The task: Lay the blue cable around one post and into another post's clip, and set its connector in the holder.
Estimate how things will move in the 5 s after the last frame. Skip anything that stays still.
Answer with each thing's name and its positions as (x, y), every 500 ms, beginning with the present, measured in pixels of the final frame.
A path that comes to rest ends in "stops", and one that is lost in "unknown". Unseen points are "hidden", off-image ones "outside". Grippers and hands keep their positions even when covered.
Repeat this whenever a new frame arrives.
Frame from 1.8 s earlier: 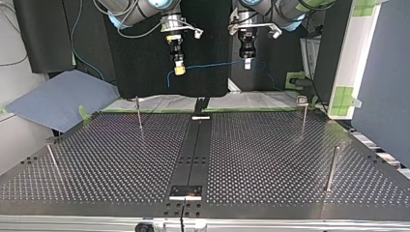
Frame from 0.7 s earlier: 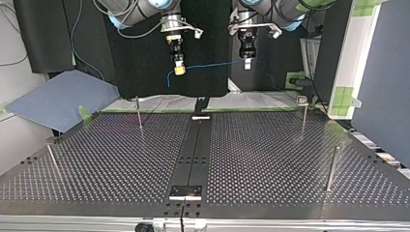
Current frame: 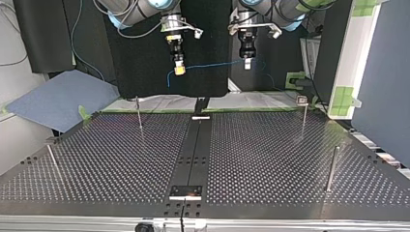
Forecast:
blue cable: (224, 63) (224, 63) (224, 62) (226, 56) (227, 60) (229, 72) (234, 81) (239, 90) (253, 99) (275, 111) (290, 121)
robot's left gripper: (247, 68) (247, 68) (246, 67) (244, 64) (245, 68) (251, 80) (263, 87) (279, 97) (296, 108) (330, 126) (353, 138)
robot's right gripper: (180, 70) (180, 70) (180, 70) (188, 58) (189, 61) (186, 77) (181, 90) (181, 100) (189, 105) (205, 112) (215, 121)

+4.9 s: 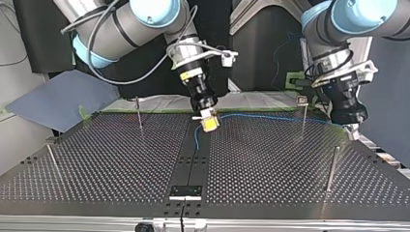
blue cable: (288, 119) (299, 130) (309, 140) (314, 148) (311, 158) (311, 156) (307, 153) (302, 153) (293, 154) (283, 159) (272, 165)
robot's left gripper: (354, 137) (355, 150) (381, 169) (386, 173) (377, 173) (379, 171) (369, 169) (363, 164) (348, 160) (337, 156) (333, 156)
robot's right gripper: (210, 122) (230, 122) (235, 132) (241, 142) (239, 159) (240, 159) (238, 157) (234, 155) (225, 155) (213, 155) (189, 166)

